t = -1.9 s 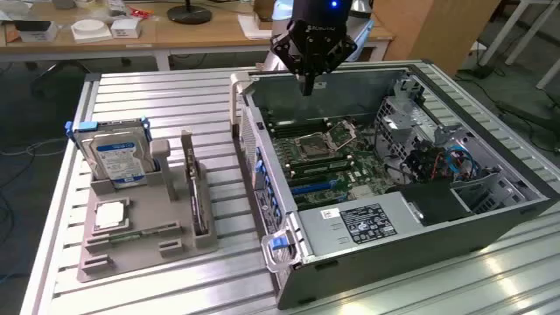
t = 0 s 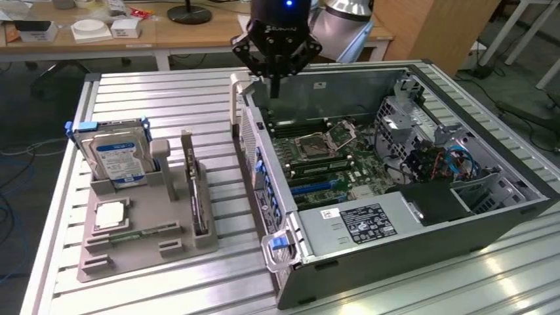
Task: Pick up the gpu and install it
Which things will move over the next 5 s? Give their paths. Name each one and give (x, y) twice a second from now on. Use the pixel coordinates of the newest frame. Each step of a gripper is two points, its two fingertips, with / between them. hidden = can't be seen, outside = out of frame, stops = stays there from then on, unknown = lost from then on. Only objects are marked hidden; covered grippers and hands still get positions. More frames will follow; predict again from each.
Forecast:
gripper: (272, 98)/(272, 98) (258, 99)/(258, 99) (245, 100)/(245, 100) (233, 101)/(233, 101) (220, 102)/(220, 102) (207, 104)/(207, 104) (193, 105)/(193, 105) (179, 106)/(179, 106) (172, 107)/(171, 107) stops

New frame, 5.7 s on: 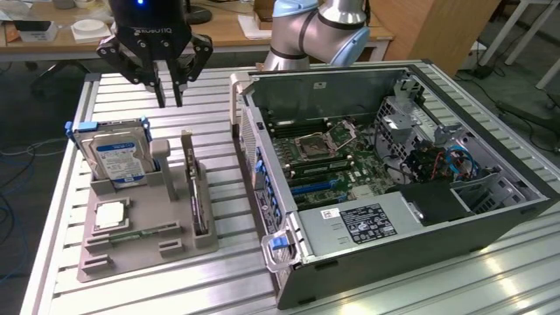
gripper: (176, 107)/(167, 107) (183, 106)/(160, 107) (185, 106)/(158, 108) (185, 109)/(158, 112) (187, 124)/(160, 127) (189, 132)/(161, 135) (192, 136)/(166, 139) (195, 140)/(169, 144) (196, 144)/(170, 148) (195, 148)/(170, 151) (196, 152)/(170, 155)

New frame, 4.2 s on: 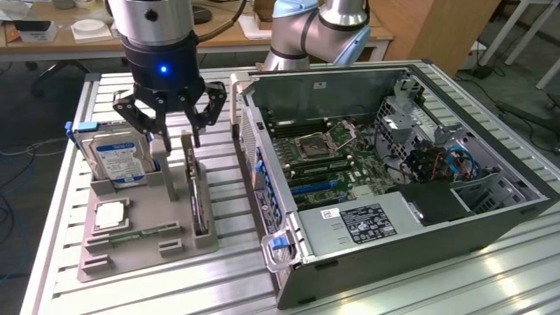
gripper: (196, 146)/(171, 150) (195, 149)/(170, 153) (196, 154)/(171, 157) (200, 158)/(176, 162) (202, 165)/(177, 169) (202, 170)/(178, 173) (203, 173)/(179, 177) (203, 177)/(180, 180) (204, 180)/(181, 184) (204, 184)/(181, 188) (205, 187)/(182, 192)

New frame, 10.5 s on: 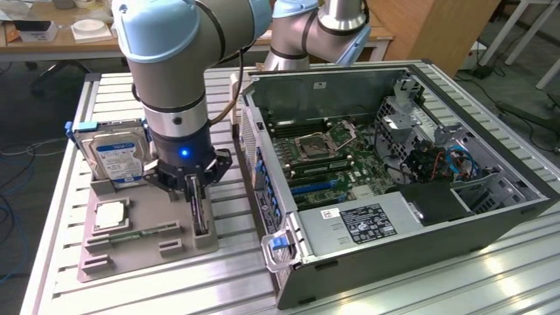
graphics card: (194, 185) (194, 185) (194, 185) (194, 185) (193, 185) (193, 185) (193, 185) (193, 185) (192, 178) (190, 171) (189, 163)
gripper: (202, 197)/(189, 200) (202, 197)/(189, 200) (202, 197)/(188, 200) (202, 197)/(188, 200) (199, 198)/(190, 200) (199, 198)/(190, 200) (199, 198)/(190, 200) (199, 198)/(190, 199) (198, 191)/(189, 193) (197, 184)/(187, 186) (196, 176)/(185, 178)

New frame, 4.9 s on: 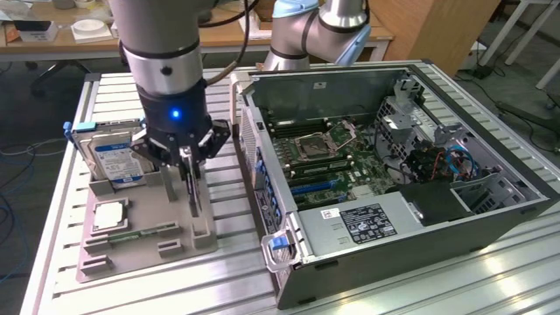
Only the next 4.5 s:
graphics card: (189, 164) (188, 156) (186, 147) (184, 137) (181, 124) (179, 113) (177, 99) (176, 93) (177, 92) (185, 91)
gripper: (196, 178)/(186, 180) (195, 169)/(184, 171) (193, 160)/(182, 162) (191, 150)/(180, 152) (190, 139)/(178, 140) (188, 126)/(175, 128) (186, 113)/(173, 115) (185, 107)/(171, 109) (185, 107)/(172, 109) (192, 106)/(179, 108)

